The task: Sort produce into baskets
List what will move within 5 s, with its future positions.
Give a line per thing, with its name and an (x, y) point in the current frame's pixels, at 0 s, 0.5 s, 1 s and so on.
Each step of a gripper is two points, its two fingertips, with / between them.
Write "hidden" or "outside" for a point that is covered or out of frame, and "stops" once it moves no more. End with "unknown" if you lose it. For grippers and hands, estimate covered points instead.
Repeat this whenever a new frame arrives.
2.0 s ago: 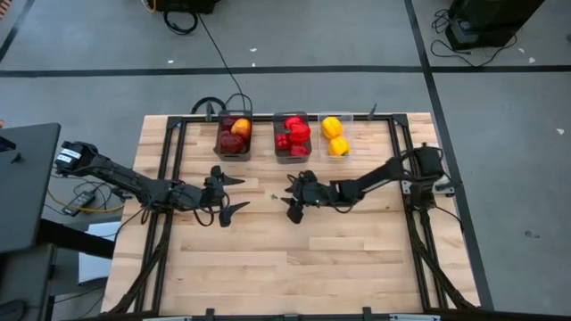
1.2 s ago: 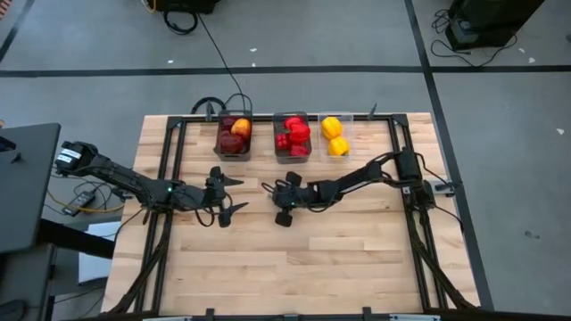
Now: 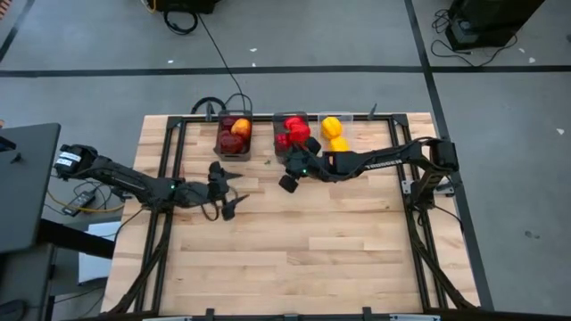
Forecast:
robot's left gripper: (243, 176)/(249, 195) (266, 164)/(271, 178) (268, 155)/(273, 167) (269, 155)/(272, 163) (266, 151)/(269, 160) (271, 157)/(273, 166) (268, 161)/(268, 162) (280, 146)/(280, 146) (288, 141)/(291, 148) (262, 148)/(264, 156) (229, 163)/(230, 166)
robot's right gripper: (283, 162)/(287, 157) (288, 174)/(292, 167) (305, 168)/(309, 162) (307, 168)/(311, 162) (308, 168)/(312, 162) (308, 167)/(312, 161) (309, 170)/(311, 166) (311, 171)/(313, 168) (321, 166)/(325, 161) (311, 177)/(312, 174) (331, 179)/(331, 179)

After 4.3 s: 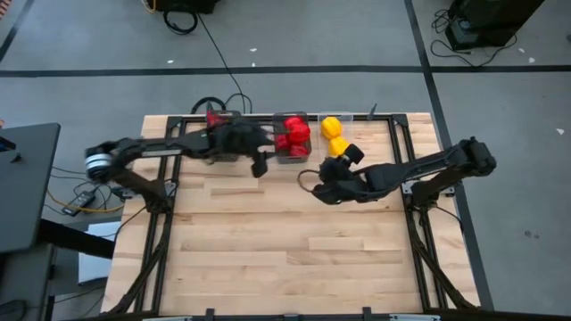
robot's left gripper: (276, 143)/(279, 152) (240, 160)/(241, 166) (224, 163)/(225, 165) (214, 162)/(214, 162) (211, 166)/(211, 167) (222, 176)/(222, 177) stops
robot's right gripper: (321, 164)/(327, 158) (322, 178)/(322, 178) (336, 180)/(336, 180) (347, 182)/(347, 182) (351, 181)/(351, 181) (352, 183)/(352, 183) (354, 183)/(354, 183) (354, 185)/(354, 185) (352, 187)/(352, 186) (352, 182)/(352, 180) (352, 182)/(352, 180)

